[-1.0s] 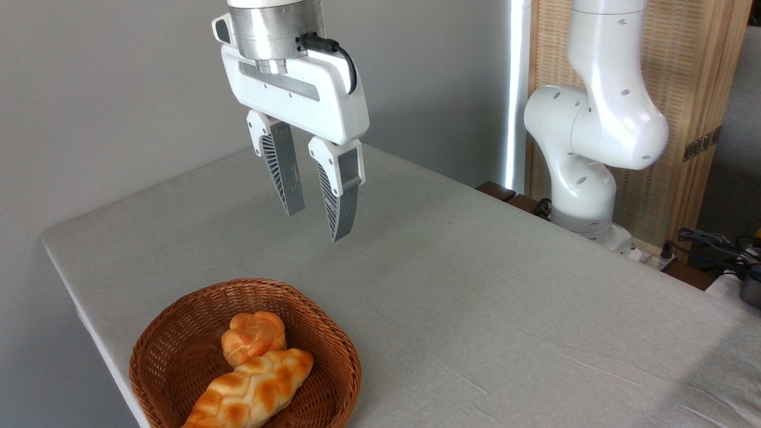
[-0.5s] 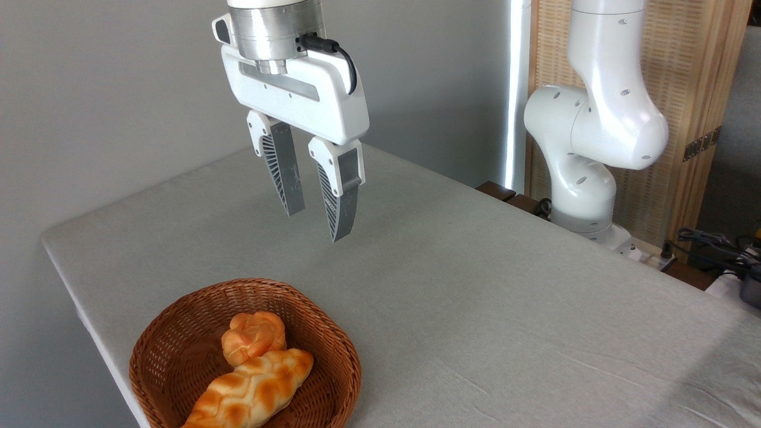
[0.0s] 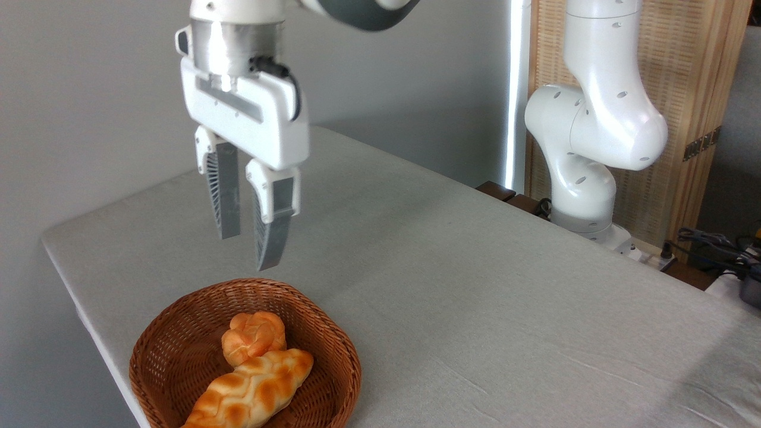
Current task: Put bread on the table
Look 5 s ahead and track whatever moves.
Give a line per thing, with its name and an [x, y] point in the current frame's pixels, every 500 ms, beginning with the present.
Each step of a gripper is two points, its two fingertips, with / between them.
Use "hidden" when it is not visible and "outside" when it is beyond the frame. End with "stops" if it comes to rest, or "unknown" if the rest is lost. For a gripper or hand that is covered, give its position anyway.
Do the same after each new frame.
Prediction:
long braided bread loaf: [247, 394] [247, 394] [247, 394] [248, 394] [245, 390] [237, 381] [243, 345] [359, 287] [427, 294] [423, 306] [422, 324]
white robot gripper with grey fingers: [231, 237]/[268, 269] [232, 288]/[259, 323] [218, 334]/[247, 374] [223, 378]/[254, 421] [223, 376]/[247, 411] [217, 366]/[235, 394] [228, 327]/[244, 349] [338, 275]/[359, 292] [407, 287]/[427, 302] [400, 293]/[421, 314] [390, 299]/[420, 325]

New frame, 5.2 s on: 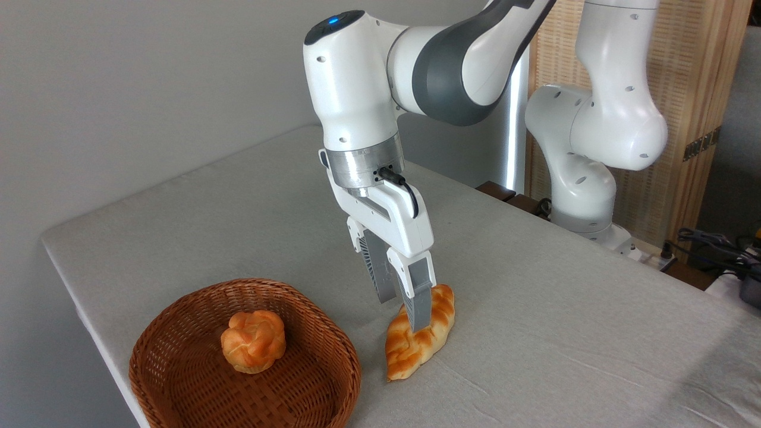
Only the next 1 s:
white robot gripper with grey fingers: [386, 301]/[420, 329] [306, 229]/[352, 254] [269, 197]/[314, 226]

